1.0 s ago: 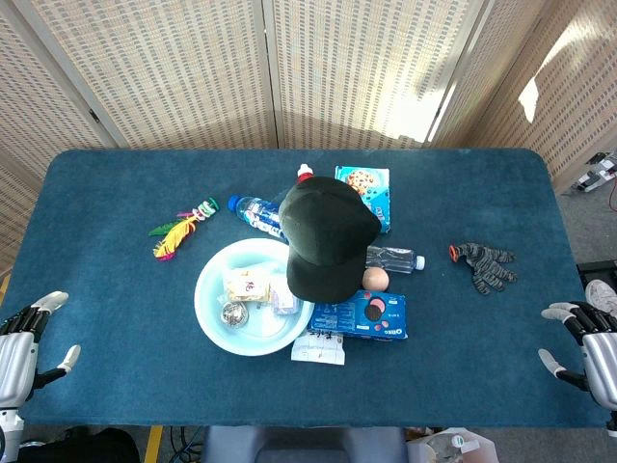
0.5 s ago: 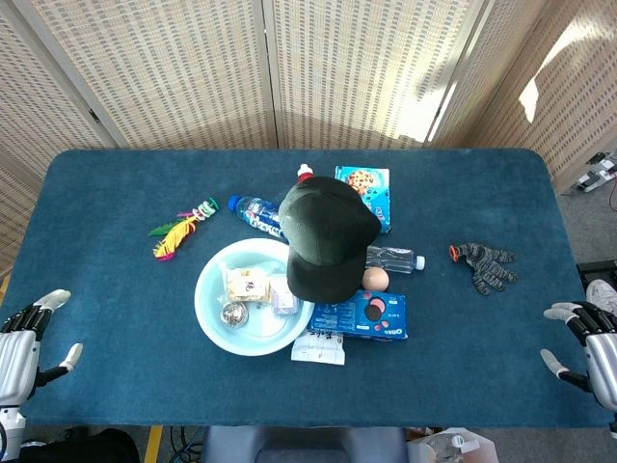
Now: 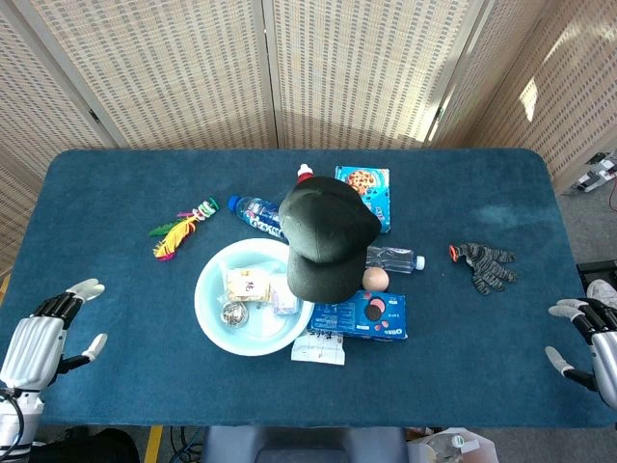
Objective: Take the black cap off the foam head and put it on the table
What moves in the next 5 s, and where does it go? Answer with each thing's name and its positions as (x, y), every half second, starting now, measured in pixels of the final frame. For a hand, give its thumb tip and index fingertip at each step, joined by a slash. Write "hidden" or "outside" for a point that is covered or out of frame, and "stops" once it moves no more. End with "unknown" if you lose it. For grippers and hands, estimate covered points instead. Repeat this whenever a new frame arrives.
left robot hand: (104, 337)/(102, 287) (180, 325)/(191, 294) (239, 315)/(253, 290) (277, 306)/(293, 282) (288, 302)/(308, 282) (305, 303)/(323, 280) (316, 304)/(333, 277) (318, 305)/(335, 276) (321, 305)/(329, 287) (314, 299)/(322, 286) (314, 290)/(319, 277)
right robot hand: (548, 349)/(550, 310) (552, 352)/(556, 314) (555, 355)/(559, 315) (561, 357)/(566, 317) (571, 362)/(577, 323) (578, 365)/(586, 327) (584, 368)/(592, 330) (586, 368)/(595, 330) (585, 367)/(594, 329) (582, 366)/(589, 327) (579, 364)/(585, 326)

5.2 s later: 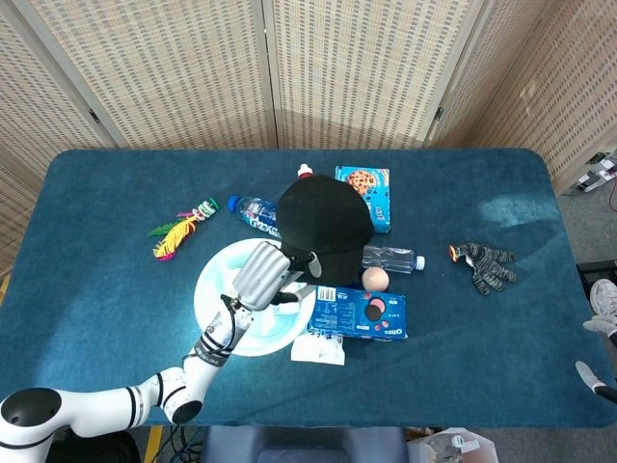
black cap: (323, 230) (321, 206) (312, 180) (261, 165) (206, 183) (179, 203) (182, 210) (174, 223) (169, 241) (169, 246) (169, 246)
left robot hand: (313, 287)/(318, 274) (316, 239)/(318, 228) (306, 190)/(305, 179) (253, 160)/(250, 149) (195, 178)/(192, 168) (170, 204)/(167, 195) (162, 232)/(162, 221) (140, 257)/(143, 246) (127, 286)/(135, 244) (124, 286)/(122, 226) (101, 310)/(86, 245)
right robot hand: (577, 364)/(584, 325) (579, 364)/(586, 325) (581, 364)/(589, 325) (580, 362)/(588, 324) (573, 361)/(579, 322) (568, 361)/(573, 322) (568, 361)/(573, 322) (565, 359)/(569, 320) (562, 357)/(566, 318) (561, 354)/(564, 316) (544, 350)/(542, 311)

